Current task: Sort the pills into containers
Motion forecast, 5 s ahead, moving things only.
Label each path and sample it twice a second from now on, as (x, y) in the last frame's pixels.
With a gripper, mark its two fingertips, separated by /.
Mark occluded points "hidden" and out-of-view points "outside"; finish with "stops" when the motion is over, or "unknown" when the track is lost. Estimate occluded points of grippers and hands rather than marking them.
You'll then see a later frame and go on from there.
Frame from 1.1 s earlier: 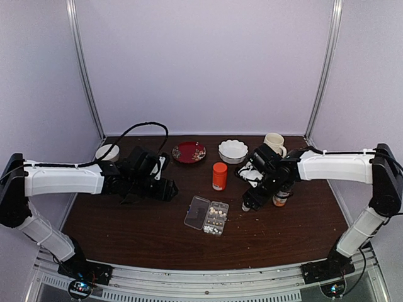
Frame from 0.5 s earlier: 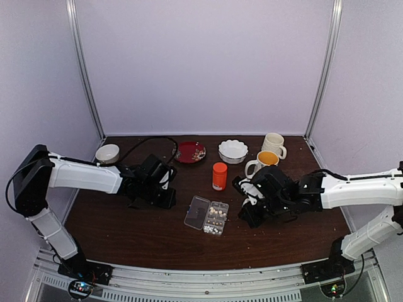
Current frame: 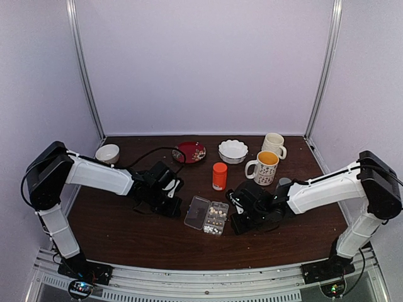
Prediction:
clear plastic pill organizer: (207, 215) (211, 212) stops
robot's left gripper: (180, 214)/(180, 214) (196, 209)/(197, 209) (205, 213)/(212, 215) (202, 209)/(213, 215) (203, 210)/(213, 214) (203, 210)/(213, 214) (204, 210)/(213, 214) (206, 210)/(214, 213) (192, 194)/(204, 199) (114, 139)/(139, 140) (87, 162)/(111, 162)
robot's right gripper: (232, 226)/(232, 226) (226, 224)/(226, 224) (229, 225)/(230, 225) (231, 217)/(234, 216) (222, 207)/(222, 207) (223, 209)/(223, 209) (232, 219)/(232, 219) (224, 219)/(224, 219) (238, 185)/(244, 183) (294, 141)/(319, 138) (318, 156)/(341, 160)

